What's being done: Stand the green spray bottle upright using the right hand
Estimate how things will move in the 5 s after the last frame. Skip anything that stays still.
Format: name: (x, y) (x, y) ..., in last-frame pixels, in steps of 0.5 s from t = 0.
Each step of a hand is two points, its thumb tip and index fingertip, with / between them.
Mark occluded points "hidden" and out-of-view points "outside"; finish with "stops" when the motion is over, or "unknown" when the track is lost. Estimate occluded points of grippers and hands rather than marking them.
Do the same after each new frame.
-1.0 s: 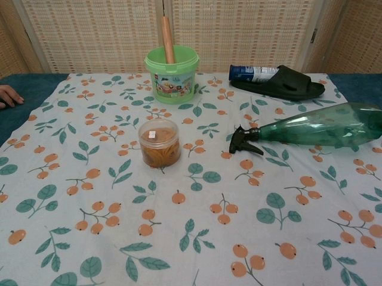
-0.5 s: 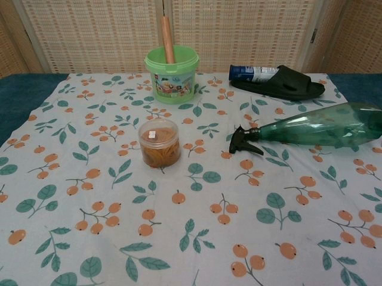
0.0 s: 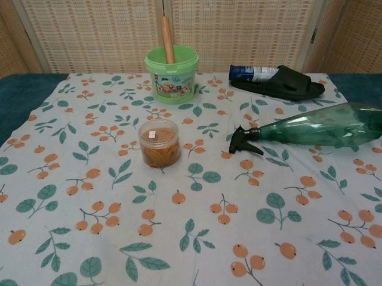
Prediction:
green spray bottle: (321, 127) (321, 127) (321, 127) (321, 127) (321, 127) (317, 127) (296, 105) (277, 61) (288, 71) (285, 88) (284, 94)
right robot hand: outside (336, 103)/(325, 62) (302, 127)/(290, 95) (288, 137)/(274, 108) (277, 141)/(270, 116) (273, 136)/(273, 116) (259, 104)/(264, 84) (263, 35)/(277, 13) (288, 38)/(303, 14) (280, 61)/(295, 37) (277, 70)/(292, 44)

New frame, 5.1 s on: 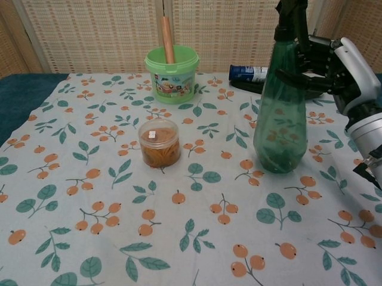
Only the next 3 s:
green spray bottle: (284, 95) (287, 98) (292, 99) (300, 99) (307, 100) stops
right robot hand: (276, 72)/(292, 46) (281, 79)/(296, 49) (288, 83)/(302, 51) (285, 97)/(294, 47) (296, 102)/(294, 58) (321, 115)/(314, 60) outside

